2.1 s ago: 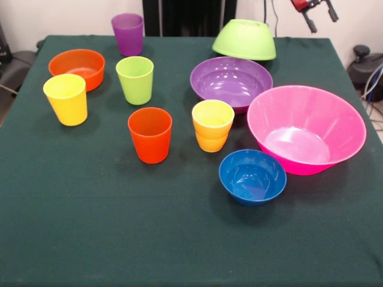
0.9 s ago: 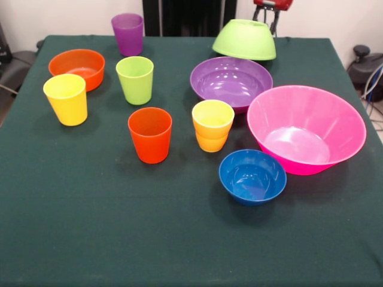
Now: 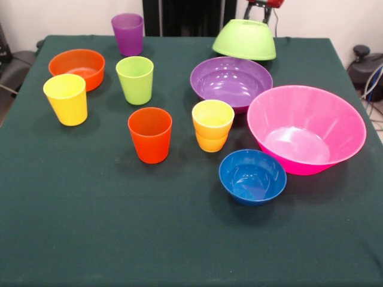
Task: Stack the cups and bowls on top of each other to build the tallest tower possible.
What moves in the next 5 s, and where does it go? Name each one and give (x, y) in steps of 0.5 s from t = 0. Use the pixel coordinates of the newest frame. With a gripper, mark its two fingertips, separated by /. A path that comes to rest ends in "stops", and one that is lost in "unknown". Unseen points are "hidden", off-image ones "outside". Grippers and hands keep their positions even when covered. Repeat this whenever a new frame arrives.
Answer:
gripper: (260, 31)/(247, 27) (256, 19)/(242, 16) (258, 12)/(243, 9) (253, 10)/(238, 7) (241, 17)/(227, 12) (244, 24)/(230, 20) (246, 26)/(233, 22) (248, 26)/(234, 22) (246, 25)/(232, 21) (241, 26)/(227, 22) (240, 25)/(226, 21)

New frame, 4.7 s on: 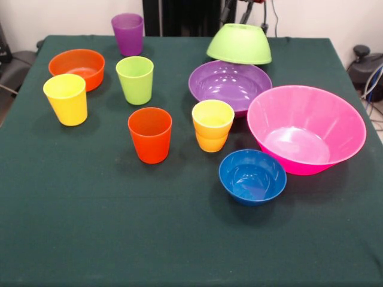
light green bowl: (240, 45) (240, 47) (239, 48) (239, 49) (240, 51) (242, 54) (243, 57) (241, 60) (237, 63) stops
shallow purple bowl: (230, 88) (230, 90) (229, 91) (228, 93) (228, 94) (227, 96) (225, 97) (224, 98) stops
ribbed yellow-orange cup: (212, 125) (212, 125) (212, 125) (212, 127) (211, 128) (208, 130) (206, 131) stops
gripper: (239, 25)/(225, 21) (240, 26)/(226, 21) (240, 26)/(226, 22) (240, 33)/(226, 29) (240, 35)/(226, 31) (243, 35)/(229, 31) (243, 32)/(228, 28) (239, 37)/(224, 33) (237, 39)/(222, 36) (240, 39)/(224, 35) (259, 33)/(243, 32)

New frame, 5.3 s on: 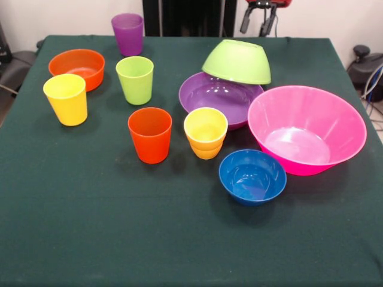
gripper: (264, 33)/(247, 31) (258, 40)/(242, 38) (254, 44)/(239, 41) (252, 46)/(237, 42) (247, 51)/(232, 48) (248, 56)/(233, 53) (252, 53)/(236, 50) (256, 47)/(239, 45) (252, 48)/(235, 46) (248, 51)/(231, 48) (252, 50)/(235, 48)

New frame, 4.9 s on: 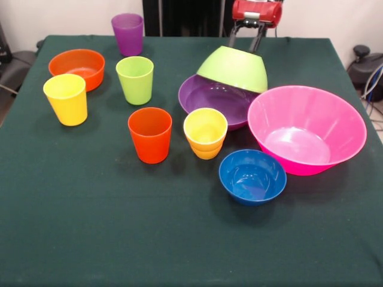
gripper: (251, 50)/(233, 48) (261, 45)/(243, 44) (258, 40)/(239, 39) (262, 40)/(244, 39) (277, 41)/(258, 41) (267, 48)/(249, 47) (260, 53)/(243, 51) (254, 57)/(237, 55) (255, 66)/(238, 64) (254, 72)/(237, 70) (254, 72)/(237, 69)

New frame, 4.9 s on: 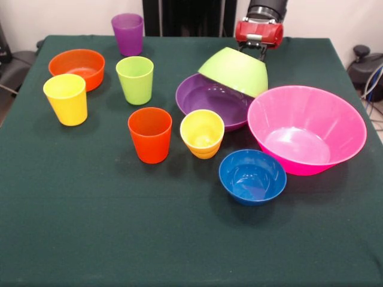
light green bowl: (236, 72) (237, 75) (236, 87) (226, 93) (226, 93) (226, 93) (226, 93) (226, 93) (223, 97) stops
ribbed yellow-orange cup: (202, 133) (202, 133) (202, 133) (202, 133) (202, 133) (202, 133) (202, 133) (202, 133) (199, 136) (190, 167) (188, 175)
large pink bowl: (306, 130) (306, 130) (313, 135) stops
gripper: (254, 72)/(237, 70) (257, 68)/(240, 65) (258, 58)/(240, 57) (251, 55)/(232, 54) (252, 54)/(233, 53) (247, 53)/(229, 51) (240, 54)/(222, 52) (247, 58)/(228, 56) (254, 65)/(235, 62) (255, 67)/(236, 65) (253, 72)/(235, 68)

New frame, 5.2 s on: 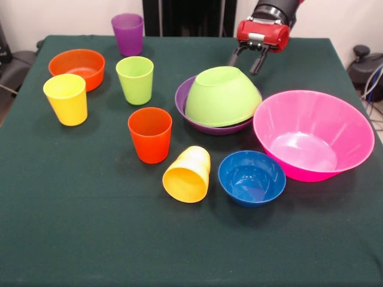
gripper: (251, 72)/(233, 68) (256, 70)/(238, 66) (259, 67)/(241, 64) (268, 63)/(249, 60) (271, 60)/(252, 58) (262, 62)/(243, 60) (262, 64)/(243, 62) (272, 69)/(251, 68) (284, 76)/(262, 78) (288, 79)/(265, 81) (278, 85)/(256, 87)

